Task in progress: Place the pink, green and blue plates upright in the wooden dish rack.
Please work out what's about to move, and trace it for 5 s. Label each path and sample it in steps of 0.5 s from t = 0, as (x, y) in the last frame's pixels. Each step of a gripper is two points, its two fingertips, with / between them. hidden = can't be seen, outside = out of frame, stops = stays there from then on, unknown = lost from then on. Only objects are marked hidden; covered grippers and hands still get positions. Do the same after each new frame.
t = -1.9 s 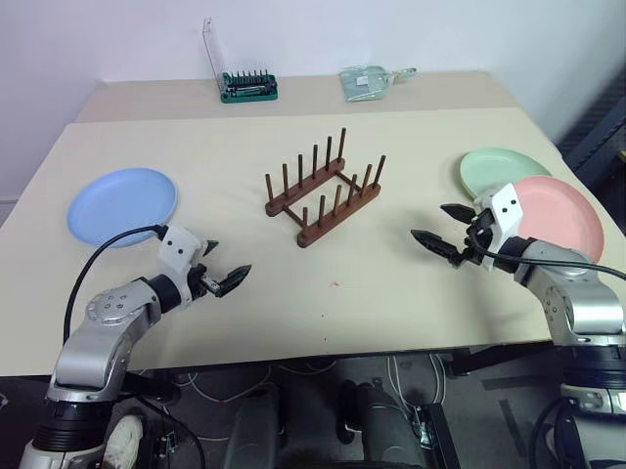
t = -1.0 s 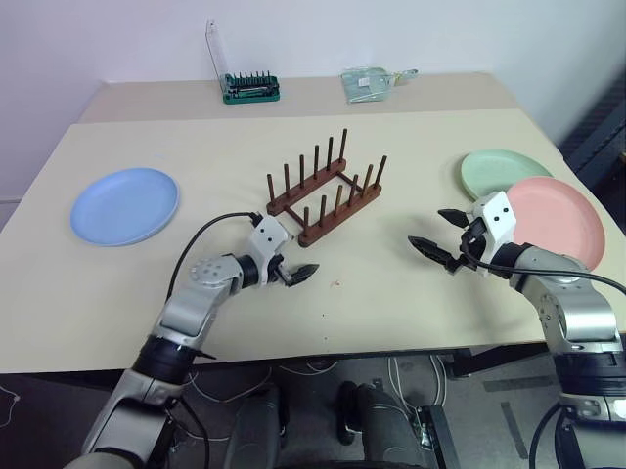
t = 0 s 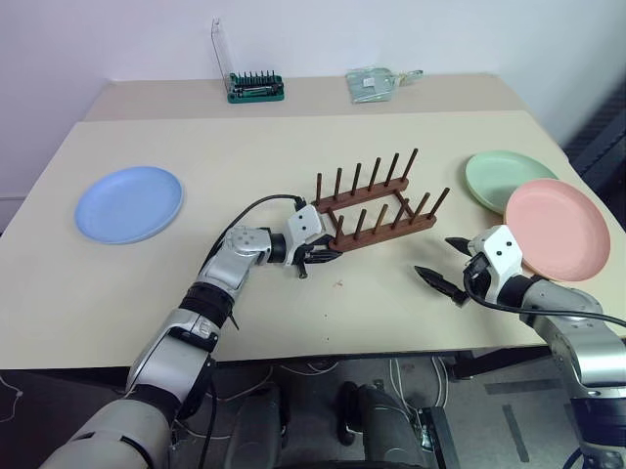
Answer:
wooden dish rack: (376, 207) (376, 207) (370, 198) (364, 187) (368, 185) (369, 185) (367, 183) (366, 183) stops
pink plate: (557, 230) (557, 230) (551, 230) (544, 225) (548, 226) (550, 226) (467, 120) (415, 79) (419, 106) (423, 134) (415, 143)
blue plate: (130, 204) (130, 204) (130, 207) (120, 212) (123, 211) (124, 211) (120, 211) (119, 211) (119, 210) (120, 209) (114, 213)
left gripper: (343, 253)/(335, 237) (348, 280)/(342, 264) (352, 251)/(341, 237) (331, 232)/(319, 220) (363, 279)/(356, 265) (368, 290)/(362, 275) (354, 274)/(347, 259) (345, 265)/(338, 250) (342, 264)/(335, 250) stops
right gripper: (414, 266)/(444, 238) (414, 250)/(429, 240) (407, 231)/(415, 226) (409, 223)/(416, 218) (467, 237)/(490, 228) (498, 241)/(512, 232) (444, 146)/(458, 137) (420, 95)/(439, 87) (449, 112)/(474, 100) (478, 129)/(510, 112) (473, 190)/(497, 171)

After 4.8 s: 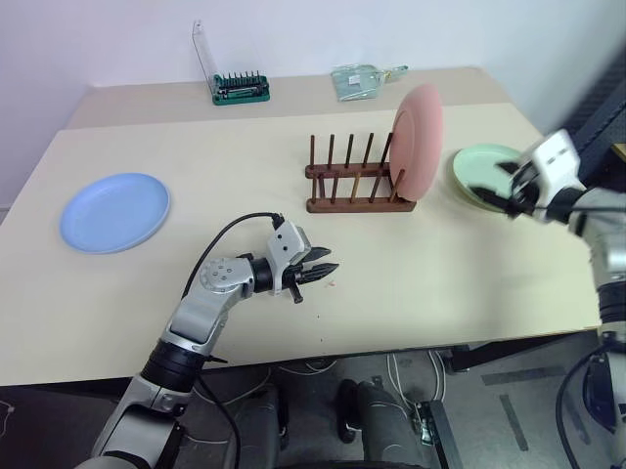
green plate: (501, 178) (516, 173) (548, 108) (493, 36) (366, 83) (371, 108) (376, 134) (378, 144) stops
blue plate: (114, 213) (114, 214) (113, 214) (116, 212) (120, 209) (120, 209) (120, 209) (120, 209) (121, 208) (158, 164) (238, 93)
left gripper: (339, 264)/(332, 251) (342, 264)/(334, 250) (343, 265)/(335, 251) (338, 249)/(329, 235) (318, 216)/(306, 205) (318, 219)/(307, 208) (318, 223)/(307, 212) (219, 207)/(202, 198) (98, 219)/(79, 219) (137, 191)/(126, 190) (190, 112)/(184, 105)
right gripper: (468, 188)/(496, 164) (482, 194)/(498, 180) (509, 126)/(519, 118) (470, 37)/(483, 31) (372, 73)/(385, 70) (376, 63)/(395, 56) (381, 54)/(404, 42) (344, 110)/(364, 79) (296, 200)/(305, 155) (292, 206)/(301, 156) (284, 193)/(290, 136)

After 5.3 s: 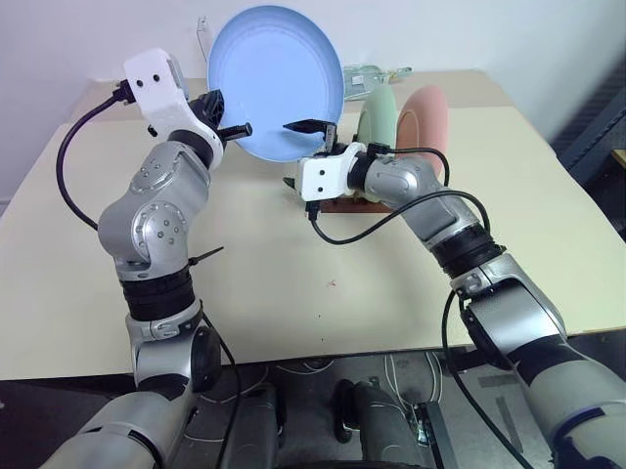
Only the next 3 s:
pink plate: (421, 144) (417, 143) (416, 143) (422, 144) (423, 144) (429, 146) (433, 147)
blue plate: (276, 84) (277, 70) (294, 59) (316, 69) (330, 111) (338, 131) (343, 143)
left gripper: (222, 98)/(217, 92) (157, 83)/(138, 90) (151, 137)/(117, 145) (288, 241)/(263, 221) (293, 244)/(269, 223) (290, 241)/(265, 219) (265, 240)/(239, 221)
right gripper: (283, 179)/(283, 126) (285, 145)/(283, 135) (291, 98)/(296, 92) (307, 60)/(319, 58) (325, 97)/(339, 89) (358, 112)/(389, 81) (429, 163)/(469, 128)

